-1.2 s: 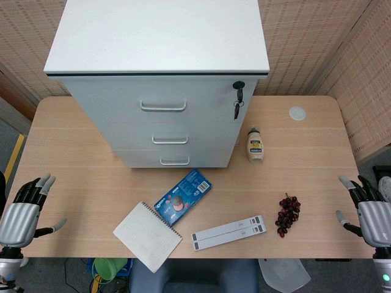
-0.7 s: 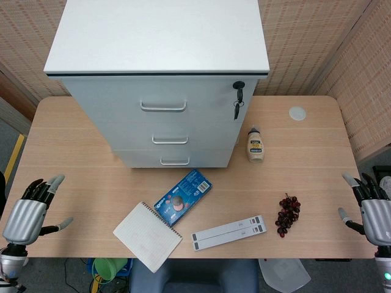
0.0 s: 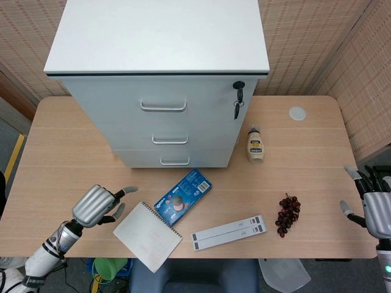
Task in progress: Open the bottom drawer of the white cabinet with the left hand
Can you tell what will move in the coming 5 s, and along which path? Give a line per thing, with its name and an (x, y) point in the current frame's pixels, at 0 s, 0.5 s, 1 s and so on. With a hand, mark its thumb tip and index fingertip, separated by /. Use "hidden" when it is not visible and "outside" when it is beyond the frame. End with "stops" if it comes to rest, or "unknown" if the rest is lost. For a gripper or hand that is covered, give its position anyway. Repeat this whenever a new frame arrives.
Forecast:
white cabinet drawer: (173, 159) (173, 159) (173, 159) (173, 159) (173, 161) (173, 164) (173, 168) (173, 171) (173, 175) (173, 178) (173, 181)
left robot hand: (124, 203)/(137, 189) (147, 190)/(160, 173) (158, 181)/(171, 164) (161, 179)/(173, 163) (162, 179)/(173, 165) (158, 186)/(170, 173) (157, 194)/(169, 181) (155, 203)/(168, 189) (154, 210)/(168, 196) (154, 218)/(167, 204) (149, 223)/(160, 210)
right robot hand: (341, 201)/(345, 167) (343, 202)/(346, 167) (346, 203)/(350, 168) (348, 204)/(353, 168) (349, 204)/(354, 169) (349, 206)/(353, 170) stops

